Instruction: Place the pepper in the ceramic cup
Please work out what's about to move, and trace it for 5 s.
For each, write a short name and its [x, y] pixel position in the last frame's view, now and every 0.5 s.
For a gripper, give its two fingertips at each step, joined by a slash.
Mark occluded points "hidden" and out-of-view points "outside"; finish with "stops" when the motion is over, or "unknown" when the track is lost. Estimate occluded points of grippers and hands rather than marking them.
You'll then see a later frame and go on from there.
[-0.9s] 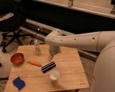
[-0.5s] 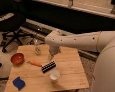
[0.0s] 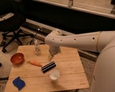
robot's right gripper: [49, 60]/[59, 52] [49, 60]/[59, 52] [49, 60]/[59, 52] [45, 58]/[53, 49] [38, 60]/[44, 49] [32, 61]/[37, 50] [30, 65]/[34, 54] [29, 66]/[34, 55] [29, 68]/[35, 58] [30, 67]/[35, 59] [33, 64]/[34, 62]

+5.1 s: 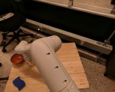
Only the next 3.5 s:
orange toy pepper: [35, 63] [37, 60] [45, 57] [50, 61] [53, 66] [54, 69] stops
robot's right gripper: [33, 63]/[34, 62] [34, 59]/[35, 58] [42, 54]/[43, 54] [49, 57]/[49, 57] [51, 64]/[52, 63] [49, 68]/[51, 64] [50, 72]/[52, 62] [50, 72]/[52, 61]

